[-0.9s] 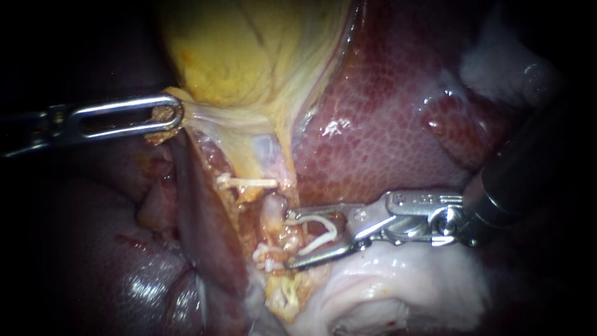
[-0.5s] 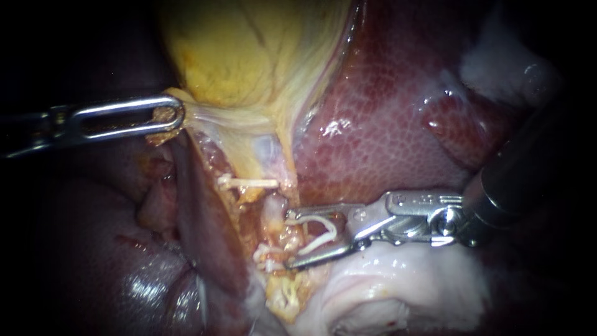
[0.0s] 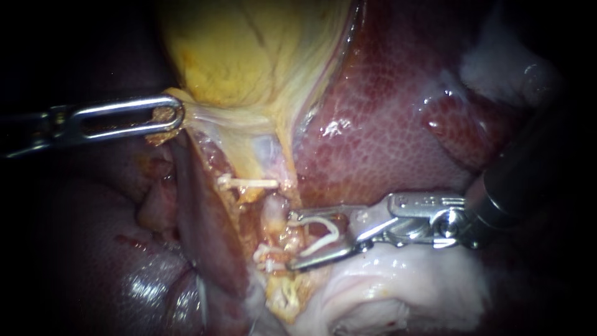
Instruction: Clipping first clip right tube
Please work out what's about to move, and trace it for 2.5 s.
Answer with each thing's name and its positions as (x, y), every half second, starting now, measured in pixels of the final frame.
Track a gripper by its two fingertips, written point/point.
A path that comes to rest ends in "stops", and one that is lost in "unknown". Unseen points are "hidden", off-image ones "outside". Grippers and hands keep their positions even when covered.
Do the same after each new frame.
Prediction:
white surgical clip: (318, 236) (341, 230) (334, 221) (317, 223) (315, 236) (314, 249)
right gripper: (291, 216)/(290, 267) (311, 211)/(314, 261) (304, 203)/(306, 251) (289, 205)/(288, 250) (289, 220)/(287, 261) (288, 235)/(287, 272)

